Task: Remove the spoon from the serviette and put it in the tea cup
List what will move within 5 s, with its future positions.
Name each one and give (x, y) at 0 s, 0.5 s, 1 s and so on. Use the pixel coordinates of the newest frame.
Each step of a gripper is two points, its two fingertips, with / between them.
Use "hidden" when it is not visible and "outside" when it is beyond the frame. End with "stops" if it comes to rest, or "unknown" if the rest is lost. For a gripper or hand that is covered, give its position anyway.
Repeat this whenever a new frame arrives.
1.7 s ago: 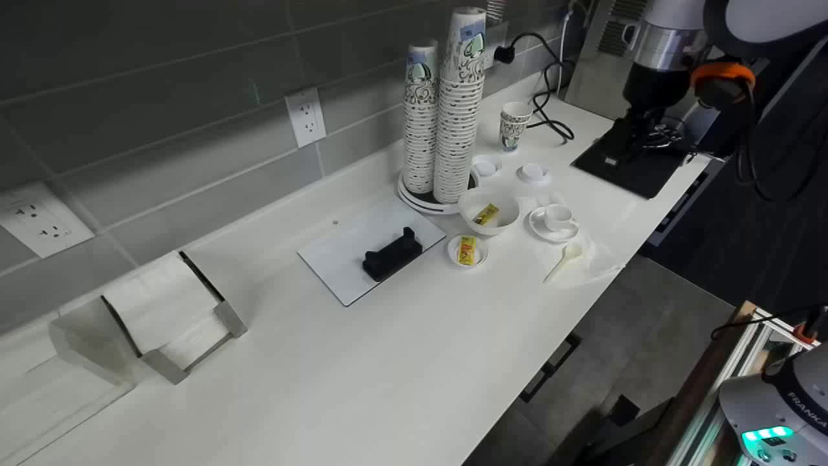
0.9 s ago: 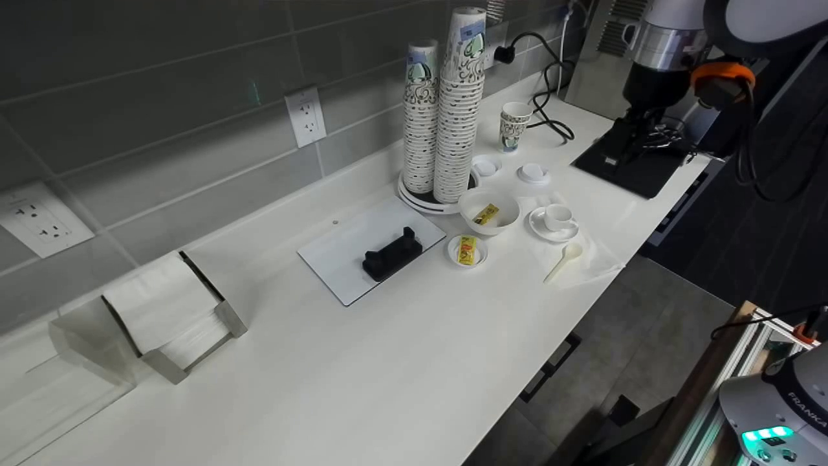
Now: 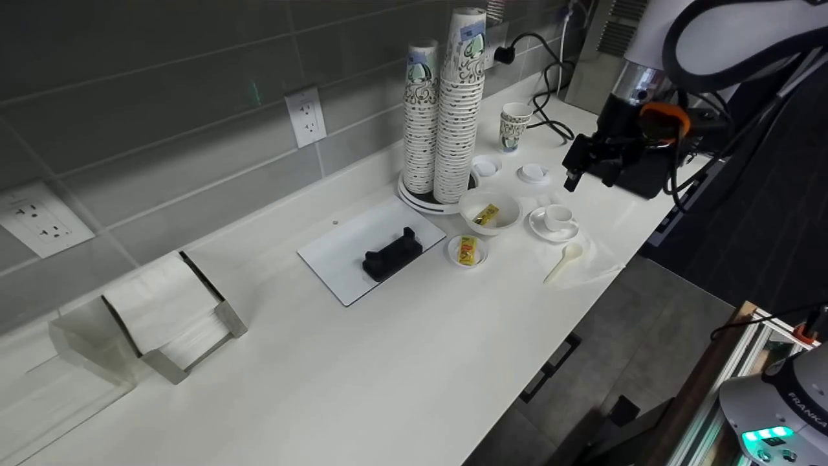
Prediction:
gripper: (606, 184)/(570, 188) (605, 221)/(563, 215) (603, 241)/(562, 226) (605, 243)/(564, 228) (615, 252)/(573, 236) (603, 252)/(565, 235) (597, 264)/(558, 248) (589, 266)/(555, 252) (571, 266)/(556, 260) (563, 264)/(557, 262) (558, 265)/(552, 263)

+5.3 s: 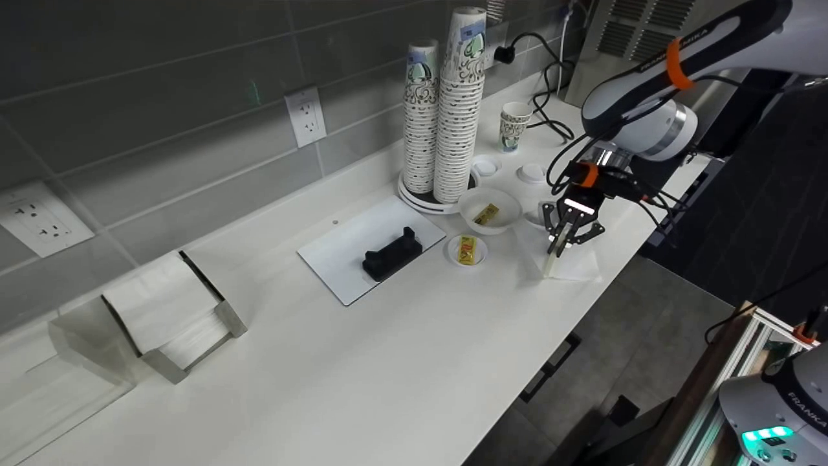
cream plastic spoon: (554, 255) (555, 253) (554, 258) (552, 264) (552, 264) (551, 264) (548, 265) (546, 266) (541, 255) (543, 232) (557, 220)
gripper: (557, 257)/(551, 254) (559, 254)/(553, 251) (559, 260)/(553, 257) (565, 268)/(552, 262) (563, 267)/(553, 262) (562, 266)/(552, 262) (558, 266)/(551, 263) (555, 266)/(548, 263) (551, 255)/(544, 251) (553, 231)/(546, 227) (576, 216)/(571, 211)

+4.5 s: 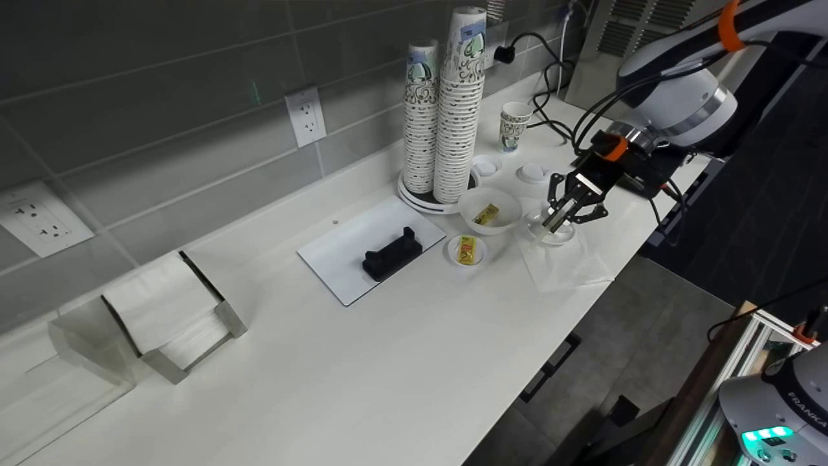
cream plastic spoon: (542, 233) (556, 221) (569, 209) (581, 199) (563, 206) (558, 208) (554, 211) stops
gripper: (552, 233)/(545, 228) (574, 217)/(569, 212) (593, 207)/(588, 202) (593, 199)/(588, 193) (576, 208)/(571, 203) (569, 210)/(564, 205) (560, 214)/(555, 209) (554, 218)/(549, 214) (554, 221)/(549, 217) (560, 226)/(544, 212) (564, 225)/(538, 205)

